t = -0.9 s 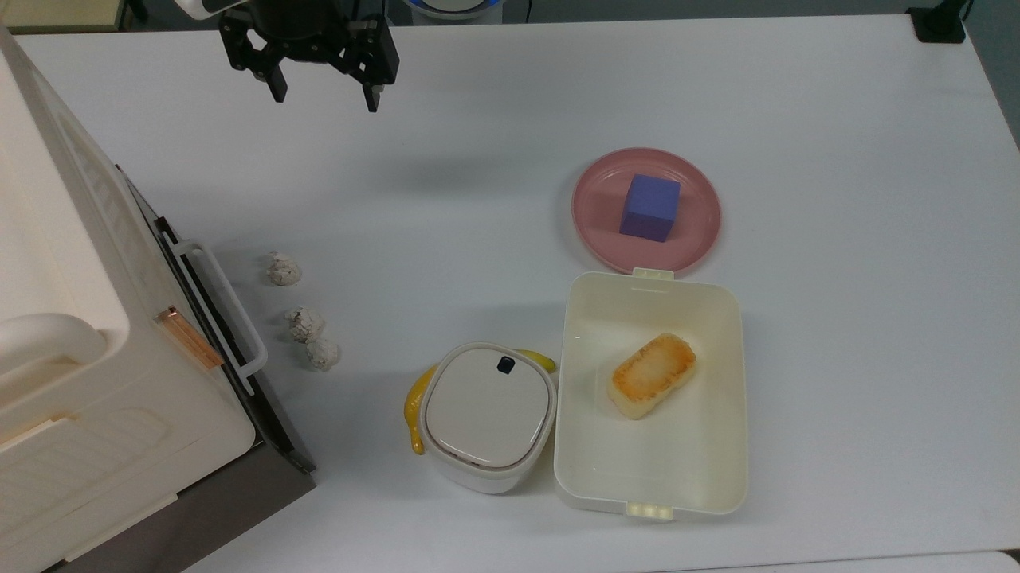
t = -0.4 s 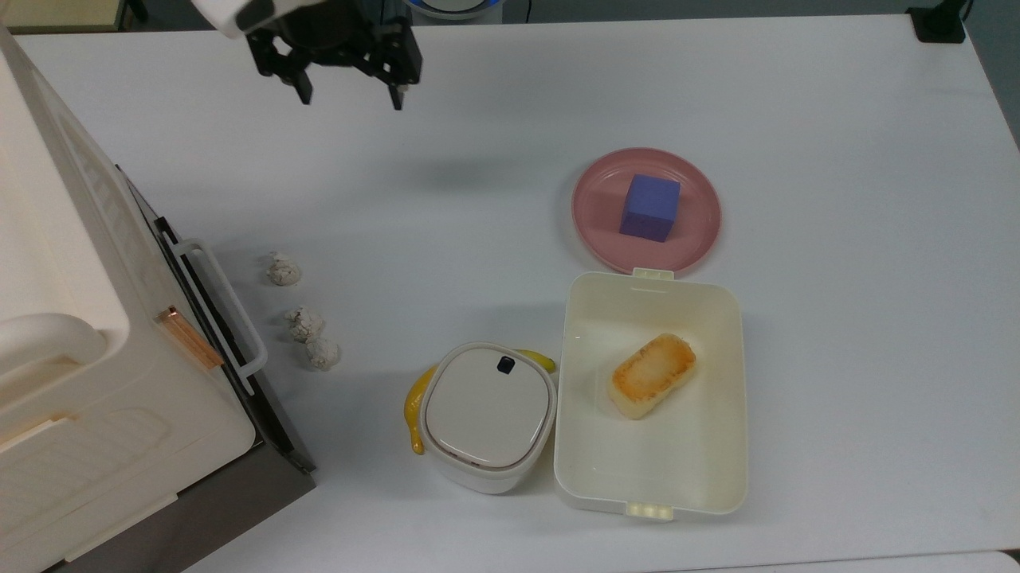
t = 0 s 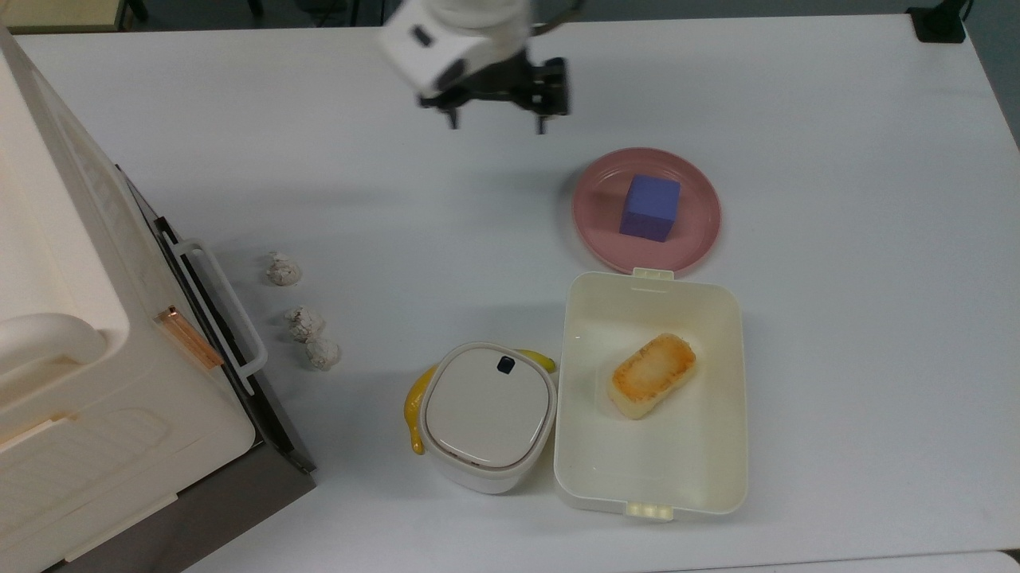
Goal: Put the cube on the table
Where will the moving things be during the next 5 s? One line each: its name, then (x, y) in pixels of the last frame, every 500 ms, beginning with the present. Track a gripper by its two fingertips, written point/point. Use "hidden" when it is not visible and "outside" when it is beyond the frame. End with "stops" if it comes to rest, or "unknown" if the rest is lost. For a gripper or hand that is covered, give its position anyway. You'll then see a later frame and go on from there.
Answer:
purple cube: (650, 209) (650, 209) (640, 214) (665, 227) (677, 232) (677, 232) (674, 233) (684, 239) (696, 241) stops
pink plate: (647, 213) (647, 213) (637, 219) (661, 230) (673, 236) (673, 236) (671, 234) (680, 237) (688, 240) stops
gripper: (454, 121)/(534, 129) (608, 138)/(677, 148) (617, 182)/(673, 193) (618, 191)/(660, 202) (614, 189)/(680, 207) (634, 201)/(698, 224) (640, 216)/(699, 237) (658, 228)/(677, 235) (678, 232)/(678, 232) (614, 209)/(620, 210) (589, 177)/(644, 191)

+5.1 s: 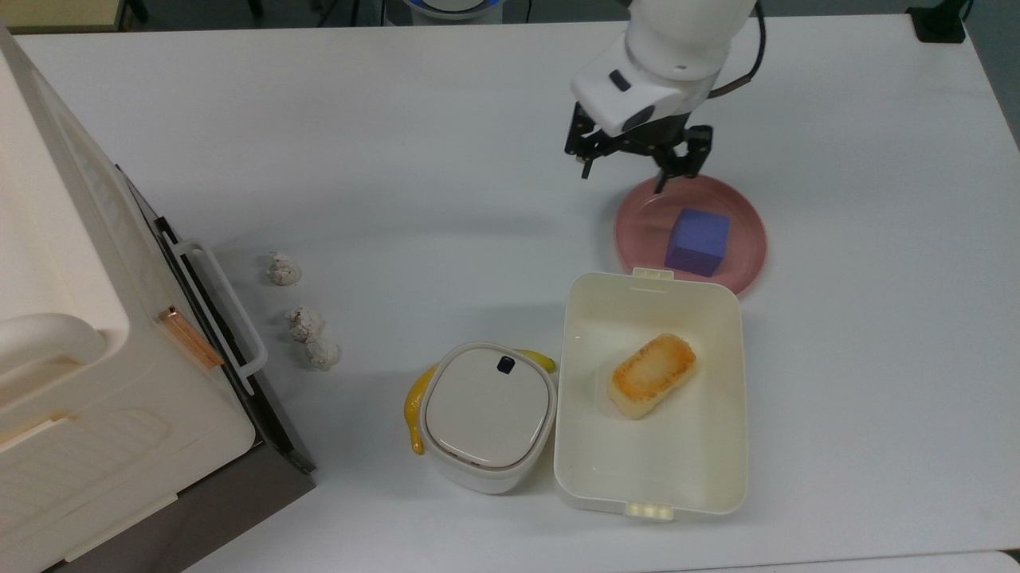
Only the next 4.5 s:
purple cube: (698, 242) (698, 242) (698, 243) (697, 249) (692, 250) (691, 250) (654, 247) (544, 238) (432, 240) (407, 238)
gripper: (591, 174)/(654, 189) (639, 189)/(710, 205) (659, 218)/(724, 232) (661, 224)/(728, 239) (662, 229)/(729, 246) (659, 237)/(723, 253) (654, 244)/(697, 255) (533, 221)/(576, 232) (401, 227)/(443, 241) (368, 188)/(438, 213)

